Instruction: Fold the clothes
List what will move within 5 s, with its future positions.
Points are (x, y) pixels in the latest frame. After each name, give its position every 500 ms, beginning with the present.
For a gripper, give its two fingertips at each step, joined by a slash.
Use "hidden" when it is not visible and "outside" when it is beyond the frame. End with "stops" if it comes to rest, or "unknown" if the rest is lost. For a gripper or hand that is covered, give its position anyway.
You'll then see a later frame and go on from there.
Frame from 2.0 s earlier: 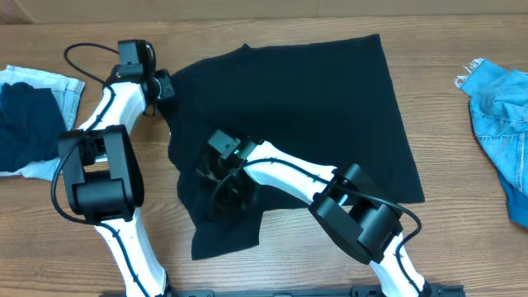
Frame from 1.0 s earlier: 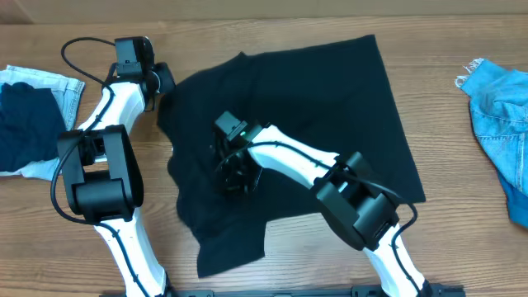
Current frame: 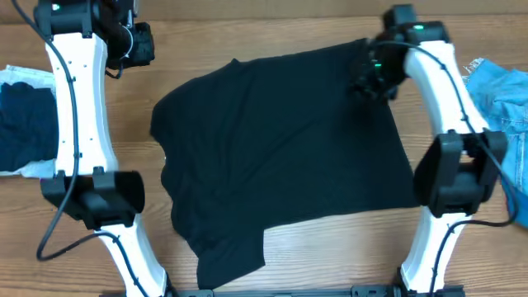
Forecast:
black T-shirt: (278, 148) (278, 148) (278, 148) (278, 148) (271, 138) (265, 136) (258, 134) stops
robot's left gripper: (143, 59)/(150, 58) (112, 87)/(130, 84) (171, 133)/(176, 132) (200, 158)/(200, 158) (188, 120)/(188, 120) (159, 118)/(160, 117) (161, 131)/(161, 131) (130, 183)/(138, 180) (182, 231)/(191, 226) (177, 218)/(186, 214) (164, 221)/(182, 209)
robot's right gripper: (349, 95)/(361, 100) (393, 70)/(427, 80) (386, 91)/(419, 103) (386, 90)/(419, 102) (386, 92)/(419, 104) (377, 100)/(414, 114) (359, 151)/(393, 164) (354, 158)/(387, 174) (353, 154)/(386, 168) (329, 153)/(356, 162) (328, 155)/(357, 164)

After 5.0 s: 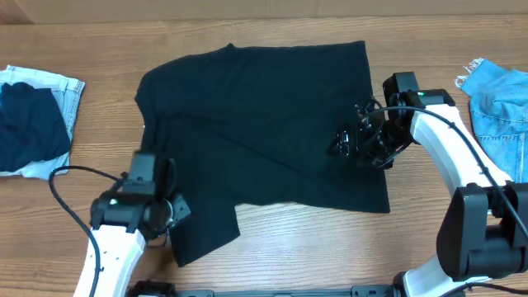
robot's left gripper: (164, 221)/(182, 209) (154, 240)/(174, 221) (160, 248)/(186, 218) (169, 238)/(182, 222) (178, 235)/(196, 216) (190, 258)/(202, 246) (194, 253)/(194, 253) (175, 173)/(179, 169) (183, 178)/(192, 170) (191, 186)/(211, 180) (185, 192)/(203, 192)

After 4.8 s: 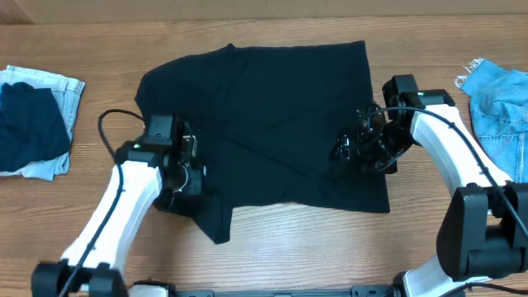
robot's left gripper: (180, 190)/(202, 189) (192, 202)/(205, 202) (202, 206)/(216, 204) (195, 202)/(210, 188) (186, 216)/(202, 192) (190, 209)/(195, 200) (192, 184)/(192, 184) (171, 149)/(172, 147) (172, 132)/(174, 128) (187, 135)/(199, 126) (192, 145)/(217, 144)

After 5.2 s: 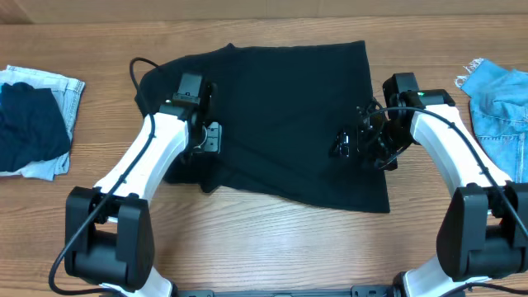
black T-shirt: (265, 123) (265, 123) (265, 123) (264, 120) (261, 115) (261, 115) (261, 115) (259, 113) stops
robot's left gripper: (187, 145)/(212, 146) (193, 157)/(214, 159) (204, 140)/(206, 140) (176, 116)/(177, 115) (170, 110)/(172, 109) (169, 112)/(172, 110) (169, 113)/(172, 111) (170, 114)/(173, 112) (170, 114)/(173, 112) (170, 114)/(174, 112) (167, 113)/(178, 109)
robot's right gripper: (330, 157)/(362, 165) (330, 158)/(362, 167) (330, 158)/(362, 167) (330, 157)/(362, 166) (347, 152)/(382, 164) (360, 163)/(388, 175) (371, 172)/(372, 173) (373, 158)/(373, 158) (369, 156)/(369, 156) (382, 134)/(382, 134) (382, 130)/(382, 131)

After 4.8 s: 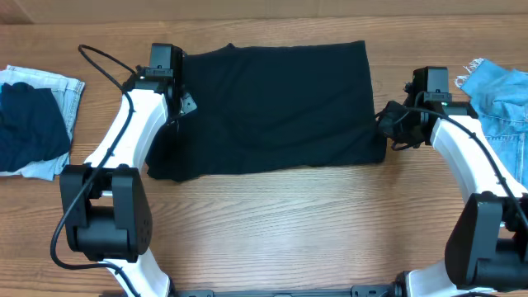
robot's left gripper: (170, 114)/(175, 111) (169, 113)/(181, 109) (166, 112)/(184, 106) (149, 120)/(173, 110) (177, 129)/(191, 123) (167, 118)/(184, 111) (171, 121)/(186, 115) (170, 117)/(171, 117) (154, 104)/(156, 103) stops
robot's right gripper: (382, 129)/(383, 129) (382, 147)/(382, 147) (368, 132)/(395, 146) (366, 134)/(394, 149) (365, 134)/(393, 149) (365, 134)/(393, 149) (365, 134)/(393, 149) (365, 134)/(393, 150) (365, 141)/(391, 156) (373, 148)/(374, 149) (377, 137)/(398, 149)

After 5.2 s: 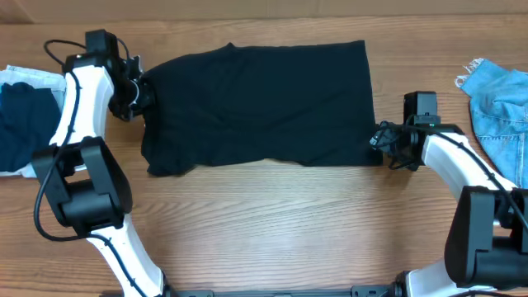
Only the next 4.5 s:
black T-shirt: (258, 107) (258, 107) (258, 107) (255, 108) (243, 111) (253, 113) (260, 114) (260, 114) (260, 115) (263, 116)
robot's left gripper: (146, 111)/(159, 107) (137, 115)/(153, 109) (177, 151)/(181, 149) (157, 142)/(164, 137) (148, 143)/(157, 136) (157, 141)/(168, 135) (159, 142)/(167, 138) (188, 168)/(200, 162) (162, 183)/(173, 174) (133, 174)/(144, 164)
robot's right gripper: (375, 143)/(400, 156) (362, 138)/(387, 152) (357, 141)/(382, 154) (357, 142)/(383, 155) (347, 147)/(352, 148) (357, 165)/(357, 165) (377, 163)/(377, 163) stops

